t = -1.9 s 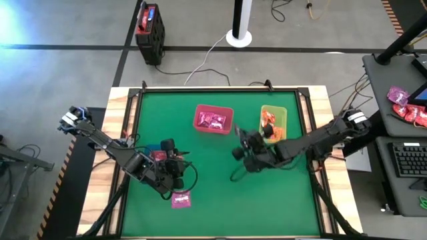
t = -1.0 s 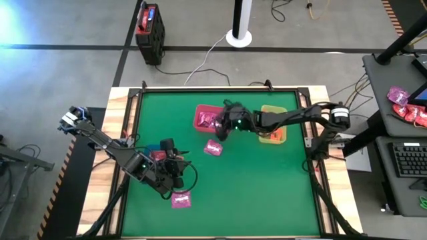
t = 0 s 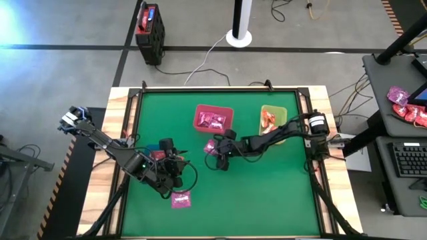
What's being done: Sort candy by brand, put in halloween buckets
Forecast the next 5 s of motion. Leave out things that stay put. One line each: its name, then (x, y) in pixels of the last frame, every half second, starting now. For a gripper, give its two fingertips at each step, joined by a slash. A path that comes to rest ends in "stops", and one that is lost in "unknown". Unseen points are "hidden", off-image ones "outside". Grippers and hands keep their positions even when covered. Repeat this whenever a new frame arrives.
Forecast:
small pink candy packet: (213, 148) (212, 148) (211, 141) (212, 130) (216, 120) stops
robot's left gripper: (188, 152)/(190, 160) (188, 152)/(190, 160) (188, 152)/(190, 160) (188, 152)/(190, 160) (189, 157)/(190, 166) (190, 162)/(193, 170) (190, 162)/(195, 168) (192, 167)/(196, 173) (185, 164)/(192, 169) (184, 160)/(191, 165) (185, 160)/(190, 168)
robot's right gripper: (213, 154)/(215, 145) (214, 155)/(215, 149) (212, 154)/(212, 151) (214, 121)/(216, 119) (212, 125)/(216, 121) (214, 136)/(217, 130) (214, 143)/(216, 136) (216, 145)/(217, 137) stops

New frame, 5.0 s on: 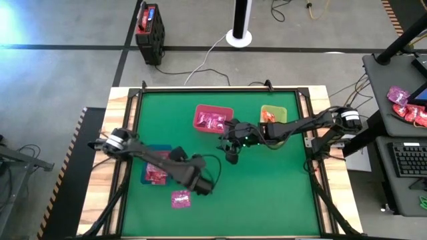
orange wrapped candy: hidden hidden hidden (178, 165) (178, 166) (185, 168) (194, 169) (199, 170) (203, 170) stops
robot's left gripper: (185, 160)/(190, 168) (178, 163)/(183, 173) (170, 166)/(175, 176) (169, 165)/(174, 174) (170, 165)/(176, 174) (171, 165)/(176, 175) (171, 166)/(177, 175) (171, 167)/(177, 176) (172, 168)/(178, 178) stops
robot's right gripper: (217, 147)/(218, 139) (199, 163)/(199, 155) (182, 167)/(182, 159) (179, 168)/(180, 157) (179, 169)/(180, 159) (182, 167)/(182, 161) (195, 168)/(195, 163) (202, 167)/(202, 166) (211, 166)/(211, 166) (207, 168)/(206, 164) (208, 171)/(207, 170)

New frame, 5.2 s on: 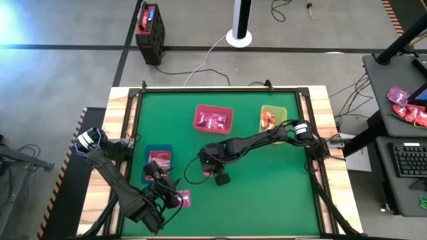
orange wrapped candy: (207, 171) (238, 149) (268, 127) (269, 127) (269, 126) hidden (270, 122) stops
robot's left gripper: (174, 168)/(180, 178) (176, 171)/(181, 180) (181, 182)/(185, 192) (179, 188)/(181, 199) (188, 195)/(188, 206) (184, 190)/(185, 200) (187, 194)/(187, 203) (188, 197)/(188, 198) (182, 191)/(182, 199) (181, 193)/(180, 205) (182, 194)/(181, 206)
robot's right gripper: (210, 170)/(210, 170) (246, 140)/(246, 140) (275, 113)/(275, 113) (268, 118)/(273, 115) (246, 131)/(251, 126) (245, 136)/(250, 130) (243, 138)/(248, 131) (243, 138)/(248, 131) (243, 139)/(248, 132) (240, 140)/(245, 133) (240, 140)/(244, 133)

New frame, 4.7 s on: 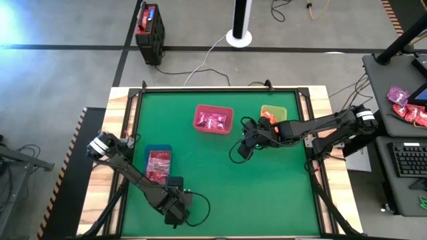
square pink candy packet: hidden hidden hidden hidden (185, 188) (186, 188) (187, 188) (187, 188) (189, 187) (191, 187) (193, 183)
robot's left gripper: (181, 194)/(180, 207) (183, 195)/(182, 203) (185, 193)/(185, 194) (180, 195)/(180, 196) (185, 189)/(184, 196) (185, 186)/(183, 199) (189, 185)/(187, 197) (186, 179)/(184, 191) (187, 181)/(186, 193) (189, 186)/(188, 190) (191, 187)/(191, 187)

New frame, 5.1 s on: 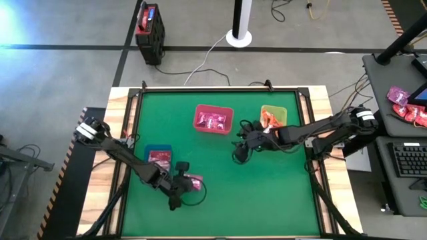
square pink candy packet: (193, 182) (195, 175) (204, 181) (203, 180) (202, 180) (202, 179) (203, 179) (203, 179) (202, 180) (204, 180) (207, 180)
robot's left gripper: (192, 186)/(192, 186) (195, 179)/(195, 179) (195, 181)/(195, 181) (189, 193)/(189, 193) (189, 187)/(189, 187) (192, 183)/(192, 183) (192, 184)/(192, 184) (192, 184)/(192, 184) (192, 184)/(192, 184) (191, 184)/(191, 184) (195, 176)/(195, 176)
robot's right gripper: (232, 142)/(236, 135) (217, 172)/(218, 164) (205, 183)/(206, 174) (202, 180)/(204, 171) (200, 179)/(204, 172) (200, 178)/(204, 169) (204, 185)/(209, 172) (206, 183)/(210, 173) (207, 180)/(208, 176) (208, 177)/(208, 177) (222, 173)/(222, 173)

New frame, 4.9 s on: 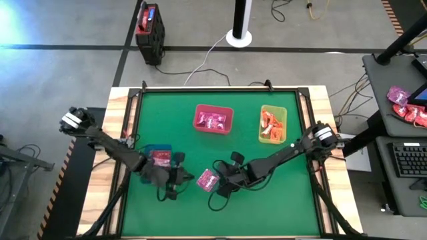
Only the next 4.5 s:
square pink candy packet: (207, 180) (208, 180) (208, 179) (210, 175) (215, 154) (220, 133) (223, 120) (223, 117) stops
robot's left gripper: (194, 179)/(194, 179) (204, 184)/(204, 184) (204, 183)/(204, 183) (206, 184)/(206, 184) (206, 183)/(206, 183) (201, 179)/(201, 179) (191, 166)/(191, 166) (189, 165)/(189, 165) (179, 150)/(179, 150) (161, 145)/(161, 145)
robot's right gripper: (220, 173)/(220, 173) (220, 181)/(220, 181) (219, 182)/(221, 180) (214, 180)/(218, 176) (212, 180)/(213, 178) (217, 159)/(217, 159) (224, 111)/(226, 110) (217, 119)/(222, 114) (206, 139)/(208, 130) (231, 132)/(232, 123)

